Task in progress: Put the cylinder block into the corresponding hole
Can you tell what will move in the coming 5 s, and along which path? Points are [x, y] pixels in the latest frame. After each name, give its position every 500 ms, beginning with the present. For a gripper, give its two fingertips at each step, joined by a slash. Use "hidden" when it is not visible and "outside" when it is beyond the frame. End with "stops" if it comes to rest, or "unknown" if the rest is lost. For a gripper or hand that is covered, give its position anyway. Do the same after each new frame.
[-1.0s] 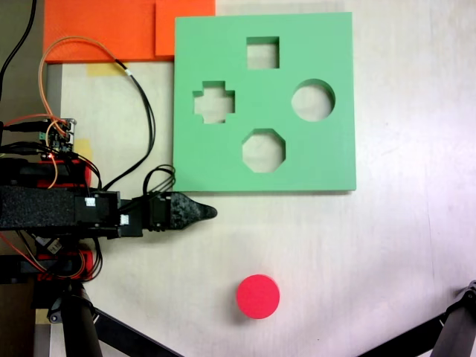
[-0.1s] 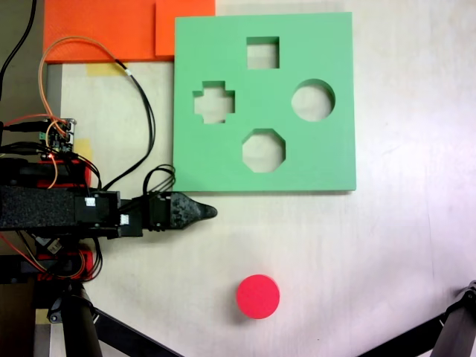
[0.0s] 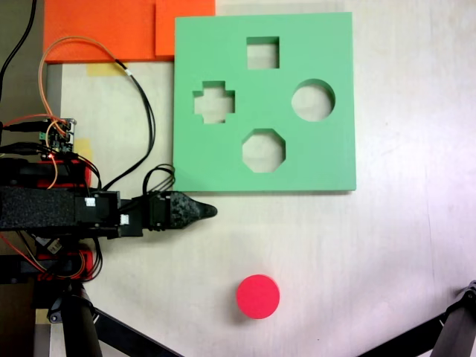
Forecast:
red cylinder block: [258, 296] [258, 296] [258, 296] [258, 296] [258, 296] [258, 296] [259, 296] [267, 294] [269, 266] [286, 191] [303, 115]
black robot gripper: [216, 210]/[216, 211] [221, 197]/[213, 251] [223, 208]/[187, 282] [235, 219]/[194, 290] [247, 230]/[202, 297] [273, 251]/[221, 314] [287, 279]/[231, 336] [290, 278]/[263, 324] [289, 248]/[269, 298] [297, 169]/[295, 221] [306, 91]/[321, 143]

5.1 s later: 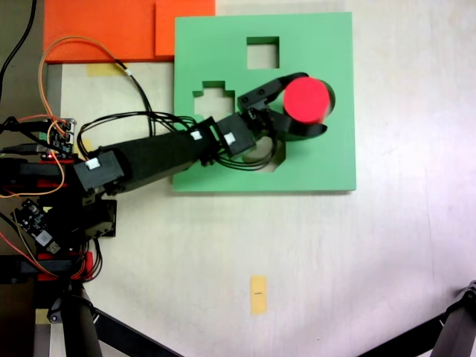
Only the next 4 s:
red cylinder block: [306, 100] [316, 94] [318, 89] [316, 93] [315, 97] stops
black robot gripper: [307, 75]/[326, 128] [315, 69]/[336, 119] [315, 65]/[336, 117] [300, 70]/[318, 137] [286, 76]/[300, 158] [221, 140]/[237, 208] [241, 239]/[234, 251] [230, 226]/[227, 233] [220, 212]/[219, 214]

